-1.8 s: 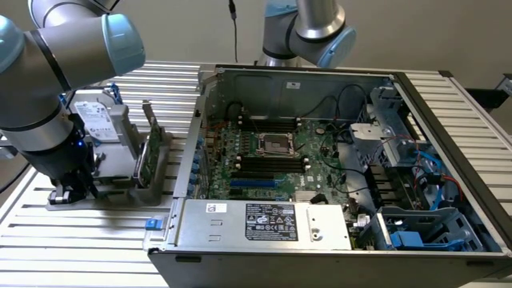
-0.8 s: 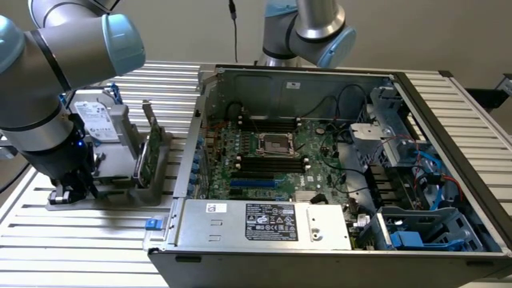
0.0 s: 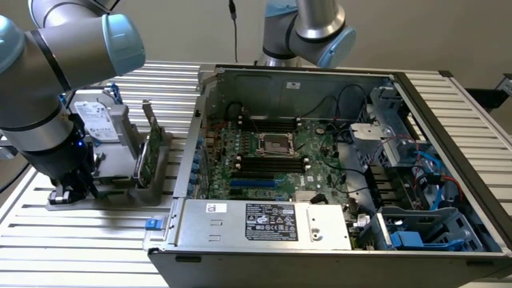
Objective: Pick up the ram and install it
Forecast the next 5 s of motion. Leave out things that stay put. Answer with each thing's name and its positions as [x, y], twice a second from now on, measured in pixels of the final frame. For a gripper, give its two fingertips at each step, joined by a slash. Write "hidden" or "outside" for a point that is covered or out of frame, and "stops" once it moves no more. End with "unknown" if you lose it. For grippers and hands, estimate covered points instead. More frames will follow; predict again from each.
green RAM stick: [90, 196] [89, 195] [87, 193] [85, 192] [83, 190] [78, 186] [72, 179] [66, 172] [63, 163] [60, 153] [57, 144]
gripper: [90, 195]/[89, 196] [90, 195]/[89, 196] [89, 194]/[89, 196] [87, 191]/[86, 193] [83, 188]/[82, 189] [79, 183]/[78, 185] [74, 178]/[73, 179] [69, 169]/[68, 171] [64, 158]/[64, 160] [62, 148]/[61, 150] [59, 139]/[59, 141]

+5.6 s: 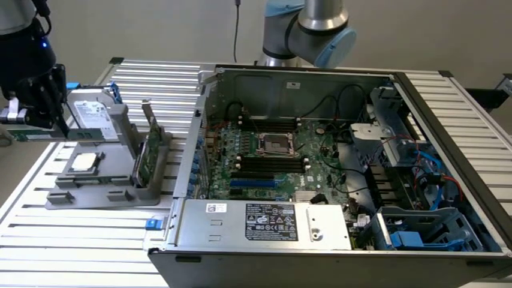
green RAM stick: [56, 135] [59, 129] [64, 121] [70, 114] [78, 108] [86, 102] [94, 96] [104, 92] [115, 88] [127, 86] [139, 84]
gripper: [61, 131]/[60, 133] [64, 125]/[63, 126] [69, 117]/[68, 119] [76, 111]/[75, 112] [83, 104]/[82, 106] [91, 98]/[90, 100] [100, 93]/[99, 94] [111, 88]/[110, 90] [121, 85]/[121, 86] [132, 82]/[131, 84] [143, 80]/[142, 82]

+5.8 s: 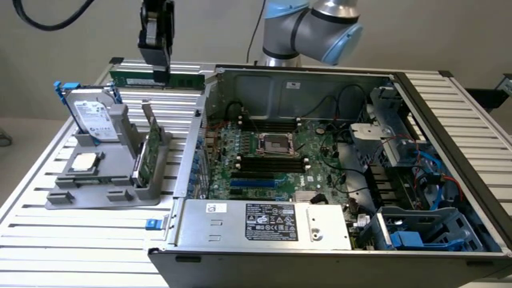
green RAM stick: [158, 80] [170, 80] [186, 80] [201, 82] [215, 83] [231, 85] [244, 88] [253, 89] [257, 87] [259, 84] [261, 81]
gripper: [161, 77]/[161, 79] [175, 77]/[175, 78] [190, 77]/[189, 78] [204, 78]/[204, 79] [220, 80]/[220, 81] [235, 83]/[235, 84] [249, 85]/[249, 87] [258, 86]/[258, 88] [260, 85]/[260, 87] [261, 79]/[261, 80] [264, 78]/[264, 79]

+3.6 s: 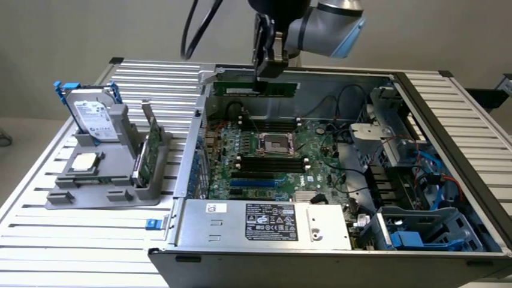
green RAM stick: [255, 89] [257, 86] [259, 83] [261, 81] [264, 80] [267, 81] [270, 81] [272, 81] [274, 80] [276, 80] [278, 80]
gripper: [259, 86]/[259, 88] [260, 84]/[260, 86] [261, 78]/[261, 80] [264, 78]/[265, 79] [268, 78]/[268, 79] [271, 78]/[271, 79] [274, 78]/[274, 79] [275, 78]/[276, 79] [277, 78]/[277, 79] [279, 77]/[280, 78] [281, 77]/[281, 78]

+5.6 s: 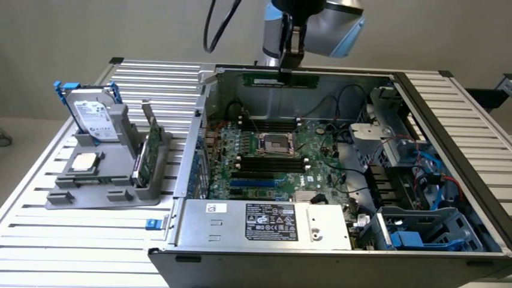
green RAM stick: [281, 81] [282, 83] [282, 84] [282, 85] [281, 86] [281, 86] [281, 86] [281, 86] [281, 87] [280, 90] [279, 94]
gripper: [283, 78]/[283, 79] [284, 79]/[284, 81] [284, 81]/[284, 83] [284, 82]/[284, 84] [283, 83]/[283, 84] [283, 83]/[283, 85] [283, 83]/[283, 85] [283, 83]/[283, 85] [283, 83]/[283, 85] [282, 86]/[282, 87] [282, 90]/[282, 92]

